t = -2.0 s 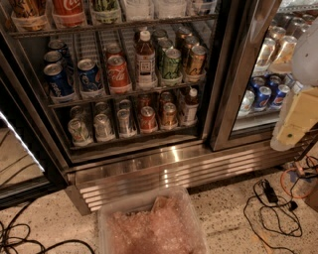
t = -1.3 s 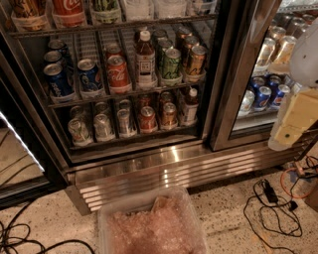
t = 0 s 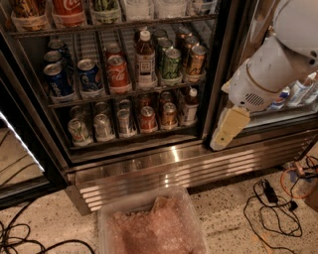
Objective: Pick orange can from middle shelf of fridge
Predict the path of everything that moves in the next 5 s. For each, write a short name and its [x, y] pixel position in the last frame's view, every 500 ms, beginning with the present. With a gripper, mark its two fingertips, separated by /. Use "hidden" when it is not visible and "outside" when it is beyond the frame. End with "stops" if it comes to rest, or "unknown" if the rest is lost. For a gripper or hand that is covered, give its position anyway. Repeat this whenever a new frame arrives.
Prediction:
robot gripper with yellow fingers: [215, 147]/[223, 88] [213, 145]/[224, 88] [207, 136]/[228, 86] [198, 127]/[225, 83] [192, 123]/[222, 82] [188, 121]/[218, 83] [182, 119]/[213, 84] [173, 115]/[205, 83] [170, 114]/[202, 83] [168, 111]/[203, 83] [165, 110]/[204, 84]

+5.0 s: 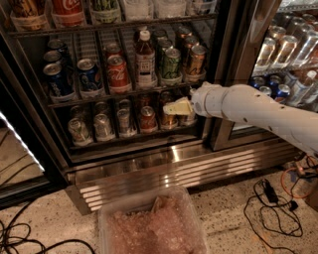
robot gripper with yellow fingers: [165, 110]/[204, 84] [164, 110]/[207, 84] [162, 107]/[206, 82] [161, 101]/[206, 79] [163, 95]/[209, 76] [165, 91]/[206, 75] [167, 87]/[203, 73] [168, 87]/[203, 73] [172, 86]/[207, 72] [176, 84]/[211, 73] [179, 81]/[212, 71]

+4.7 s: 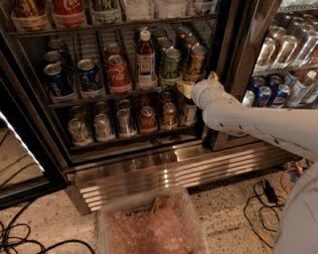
robot gripper with yellow fingers: [178, 84]/[213, 73] [179, 80]/[211, 70] [180, 76]/[210, 67] [182, 72]/[209, 64] [183, 68]/[208, 60] [184, 66]/[208, 58] [183, 66]/[207, 59] stops

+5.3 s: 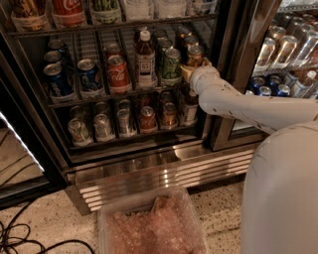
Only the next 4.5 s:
orange can: [194, 61] [195, 60] [196, 59] [197, 59] [199, 65] [198, 80] [208, 92] [209, 84] [192, 75] [182, 78]
orange can: [189, 52] [189, 52] [190, 53] [191, 55] [194, 59] [195, 61] stops
orange can: [183, 42] [183, 42] [183, 43] [185, 45] [187, 48] [189, 51] stops
robot gripper with yellow fingers: [182, 67]/[205, 59] [184, 65]/[208, 58] [185, 63]/[210, 56] [185, 65]/[210, 57] [187, 72]/[211, 63] [187, 88]/[210, 77] [197, 100]/[220, 90] [198, 90]/[220, 80] [181, 83]/[204, 68] [173, 88]/[194, 68]

